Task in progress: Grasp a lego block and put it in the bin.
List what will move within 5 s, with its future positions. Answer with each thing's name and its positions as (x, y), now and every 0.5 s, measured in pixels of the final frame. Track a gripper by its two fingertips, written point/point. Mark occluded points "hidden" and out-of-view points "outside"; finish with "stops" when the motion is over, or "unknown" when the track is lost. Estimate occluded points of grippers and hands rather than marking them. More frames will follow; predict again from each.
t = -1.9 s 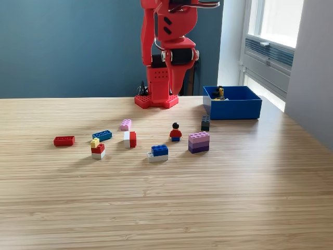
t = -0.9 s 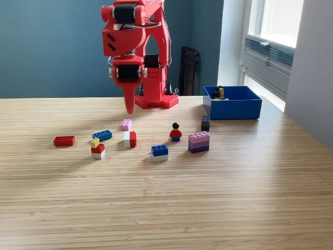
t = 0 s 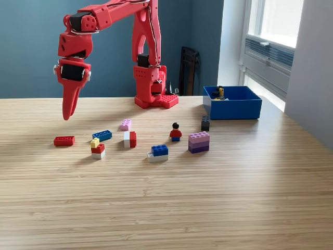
red lego brick: (64, 141) (64, 141) (68, 138) (84, 130) (133, 103) (203, 91) hidden hidden hidden hidden hidden
gripper: (69, 118)/(64, 121) (67, 135)/(62, 141) (70, 141)/(68, 143) (88, 135)/(86, 137) (143, 104)/(143, 105) (215, 90)/(217, 92) (223, 91)/(226, 92) (228, 85)/(246, 91) (195, 96)/(195, 96) (173, 100)/(173, 100) (170, 101)/(170, 101)

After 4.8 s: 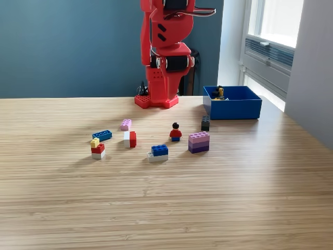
lego figure with red shirt: (175, 133) (175, 133) (175, 133) (175, 133) (176, 132) (177, 131) (176, 130) (172, 127) (172, 103) (198, 81) (214, 74)
gripper: (170, 100)/(170, 100) (169, 101)/(169, 101) (161, 108)/(161, 108) (163, 117)/(165, 122) (169, 122)/(173, 128) (168, 132)/(174, 139) (172, 132)/(178, 137) (171, 132)/(173, 134) (174, 112)/(175, 114) (198, 84)/(200, 85) (220, 80)/(223, 81)

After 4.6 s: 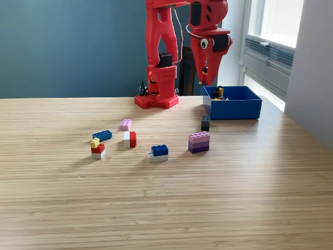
lego figure with red shirt: (204, 77) (217, 73) (228, 77) hidden hidden hidden hidden hidden hidden hidden hidden
gripper: (204, 85)/(206, 86) (220, 79)/(224, 80) (223, 83)/(227, 85) (234, 87)/(247, 92) (248, 80)/(253, 81) (200, 98)/(200, 98) (196, 98)/(197, 99) (180, 100)/(180, 101) (143, 113)/(143, 117) (148, 128)/(152, 134) (151, 151)/(155, 161)

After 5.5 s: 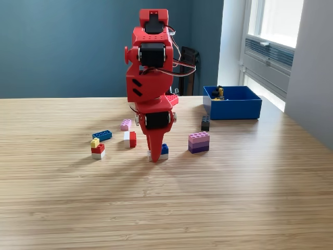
blue and white lego stack: (159, 153) (172, 132) (210, 101) (232, 83) hidden hidden hidden hidden hidden hidden hidden
gripper: (154, 157)/(155, 160) (168, 135)/(169, 138) (207, 96)/(209, 98) (235, 88)/(239, 89) (234, 89)/(246, 94) (240, 87)/(240, 87) (196, 96)/(196, 96) (201, 91)/(201, 91) (208, 85)/(208, 85) (207, 85)/(207, 85) (167, 101)/(167, 101)

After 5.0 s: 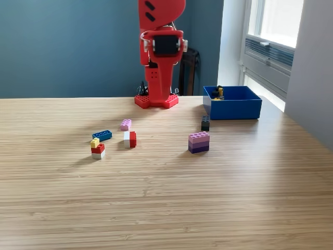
red and white lego stack: (130, 140) (130, 140) (130, 140) (130, 140) (130, 140) (130, 140) (130, 140) (136, 134) (141, 128) (147, 122) (195, 102)
gripper: (167, 101)/(167, 101) (138, 110)/(138, 110) (141, 122)/(141, 122) (146, 130)/(144, 140) (143, 126)/(144, 136) (129, 127)/(129, 136) (130, 131)/(129, 141) (130, 138)/(130, 147) (130, 138)/(129, 145) (148, 122)/(147, 129) (213, 101)/(220, 106)

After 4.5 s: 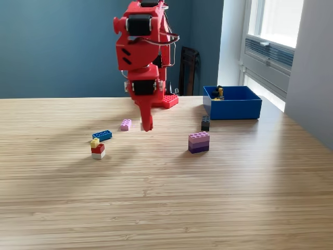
red and white lego stack: (147, 122) (195, 102) (244, 82) (244, 92) (239, 95) stops
gripper: (148, 122)/(147, 129) (213, 101)/(220, 106) (240, 84)/(250, 87) (239, 84)/(255, 87) (242, 84)/(246, 85) (205, 103)/(206, 104) (203, 109)/(203, 110) (200, 109)/(201, 110) (162, 116)/(162, 120) (126, 120)/(121, 126) (119, 123)/(111, 129)

